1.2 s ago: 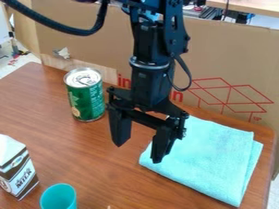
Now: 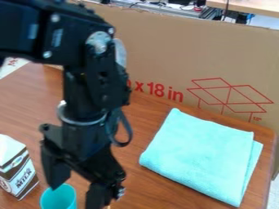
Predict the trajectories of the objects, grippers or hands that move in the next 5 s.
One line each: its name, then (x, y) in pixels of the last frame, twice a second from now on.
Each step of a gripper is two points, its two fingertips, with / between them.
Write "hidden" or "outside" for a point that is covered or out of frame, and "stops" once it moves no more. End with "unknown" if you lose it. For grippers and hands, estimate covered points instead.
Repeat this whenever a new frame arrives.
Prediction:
teal plastic cup: (59, 202) (59, 202) (59, 202) (58, 204) (56, 207) (82, 195) hidden hidden hidden hidden hidden
black robot gripper: (54, 189)/(92, 207) (52, 197)/(89, 207) (50, 205)/(85, 207) (53, 207)/(79, 207) (59, 207)/(71, 207) (85, 203)/(98, 207) outside outside outside outside (98, 169)/(141, 196)

